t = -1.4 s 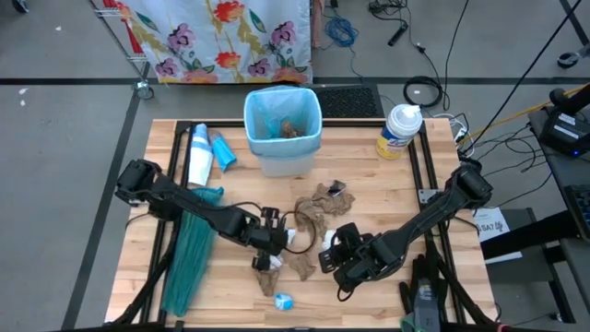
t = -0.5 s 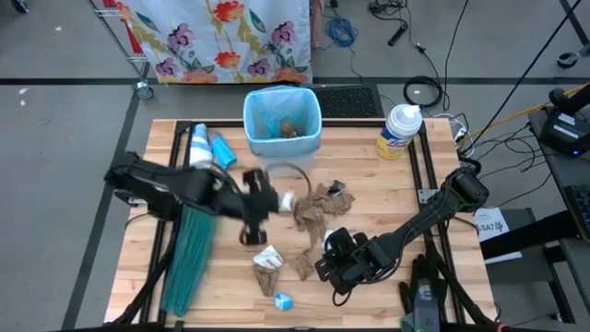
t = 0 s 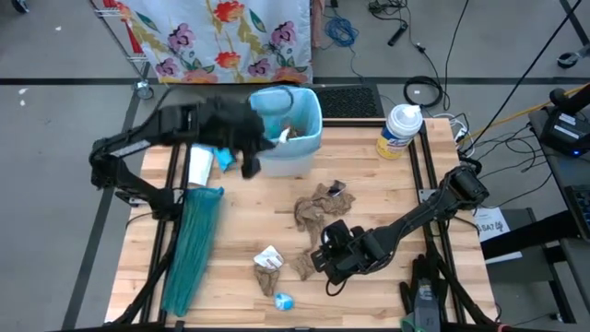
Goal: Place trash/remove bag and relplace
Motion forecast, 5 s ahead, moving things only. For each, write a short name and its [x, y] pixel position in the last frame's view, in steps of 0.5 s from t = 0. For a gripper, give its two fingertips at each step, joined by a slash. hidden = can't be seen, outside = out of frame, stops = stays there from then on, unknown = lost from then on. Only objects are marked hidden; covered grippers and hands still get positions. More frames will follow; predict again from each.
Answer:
robot's left gripper: [273, 144]/[273, 144] [269, 111]/[269, 113] [270, 97]/[273, 105] [259, 125]/[261, 133] [264, 187]/[266, 195] [261, 242]/[263, 249] [266, 254]/[269, 261] [270, 258]/[273, 265] [271, 262]/[271, 262] [284, 271]/[284, 271] [293, 267]/[294, 271]
robot's right gripper: [320, 247]/[327, 243] [325, 239]/[332, 238] [328, 233]/[336, 232] [333, 233]/[340, 232] [327, 248]/[333, 243] [329, 256]/[335, 251] stops

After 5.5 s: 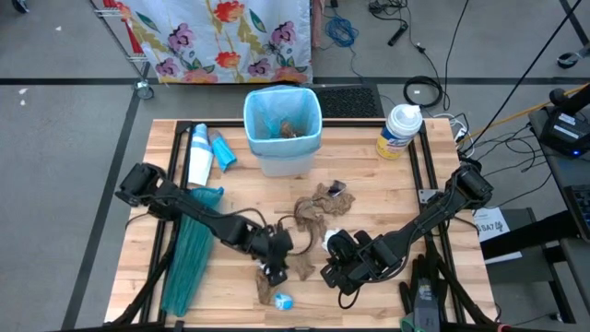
white printed wrapper: [271, 264] [274, 267] [275, 268] [277, 243] [276, 230] [276, 229] [276, 228] [276, 224] [277, 217] stops
robot's left gripper: [285, 257]/[288, 268] [275, 260]/[278, 270] [272, 264]/[274, 271] [273, 239]/[273, 239] [275, 215]/[275, 215] [272, 229]/[272, 236] [267, 234]/[265, 242] [271, 228]/[269, 235] [273, 224]/[272, 224] [278, 224]/[278, 224] [273, 214]/[273, 214]

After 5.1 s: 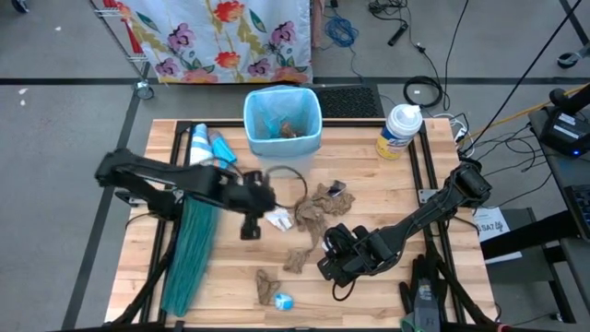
crumpled brown paper wad: [307, 212] [307, 212] [307, 212] [307, 211] [308, 209] [308, 203] [312, 179] [314, 101] [297, 94] [290, 131] [290, 131]
small dark foil wrapper: [336, 188] [336, 188] [336, 188] hidden hidden hidden hidden [349, 184] stops
twisted brown paper scrap: [317, 230] [317, 230] [317, 230] [320, 229] [328, 226] stops
robot's left gripper: [269, 209]/[269, 209] [250, 211]/[250, 211] [237, 222]/[237, 222] [233, 216]/[233, 216] [234, 213]/[234, 213] [236, 205]/[236, 206] [237, 200]/[237, 201] stops
robot's right gripper: [326, 253]/[332, 248] [317, 241]/[324, 237] [304, 210]/[313, 207] [296, 208]/[311, 206] [304, 206]/[305, 206] [300, 204]/[301, 204] [303, 178]/[303, 178] [306, 104]/[306, 104] [283, 97]/[285, 97] [289, 89]/[297, 88] [339, 138]/[348, 135]

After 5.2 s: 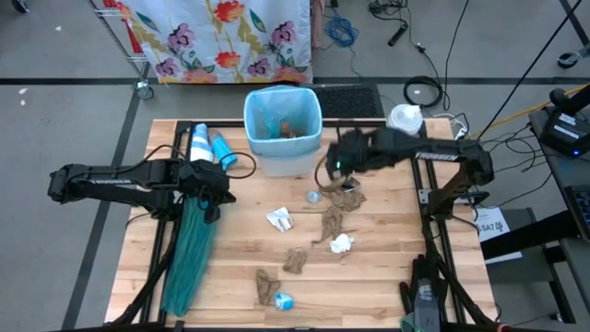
large crumpled brown paper: [343, 195] [342, 192] [341, 190] [337, 186] [334, 181] stops
small dark foil wrapper: [349, 184] [351, 185] [354, 185] [351, 181] [346, 164] [327, 113] [295, 112] [295, 134] stops
robot's right gripper: [345, 163]/[354, 160] [338, 187]/[346, 185] [344, 183]/[351, 183] [346, 186]/[347, 186] [349, 169]/[349, 169] [329, 115]/[329, 115] [299, 113]/[303, 111] [313, 122]/[321, 118] [339, 170]/[348, 166] [336, 179]/[344, 178] [339, 178]/[346, 178]

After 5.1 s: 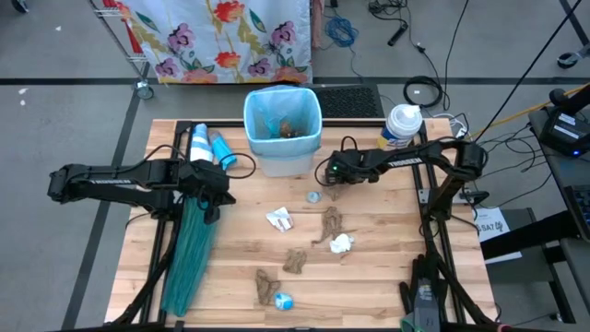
large crumpled brown paper: [336, 181] [345, 185] [350, 181] [342, 138] [296, 108] [289, 123] stops
robot's right gripper: [341, 179]/[347, 179] [358, 193]/[358, 193] [363, 181]/[363, 181] [352, 138]/[352, 138] [309, 101]/[309, 101] [292, 103]/[300, 99] [324, 106]/[335, 100] [337, 174]/[348, 168] [314, 192]/[323, 187] [309, 198]/[318, 195] [317, 193]/[318, 193]

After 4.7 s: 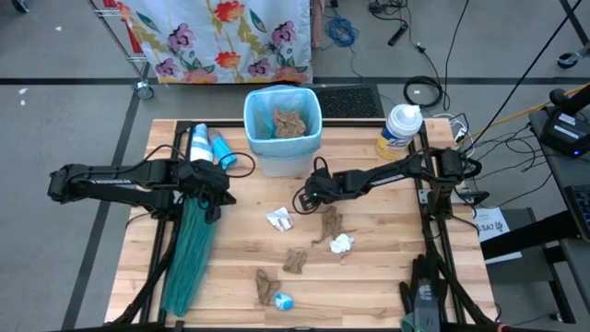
small silvery blue ball: hidden hidden [336, 121] [309, 110] hidden [307, 133] stops
robot's left gripper: [236, 201]/[236, 202] [236, 201]/[236, 203] [236, 201]/[236, 203] [237, 201]/[237, 202] [237, 200]/[237, 201] [237, 200]/[237, 201] [237, 200]/[237, 201] [238, 205]/[238, 206] [245, 211]/[246, 212] stops
robot's right gripper: [311, 197]/[317, 194] [329, 183]/[330, 183] [343, 132]/[343, 132] [308, 110]/[309, 110] [297, 113]/[305, 108] [317, 134]/[326, 128] [303, 183]/[311, 175] [293, 214]/[301, 207] [291, 218]/[297, 213] [284, 226]/[289, 222] [274, 221]/[278, 219]

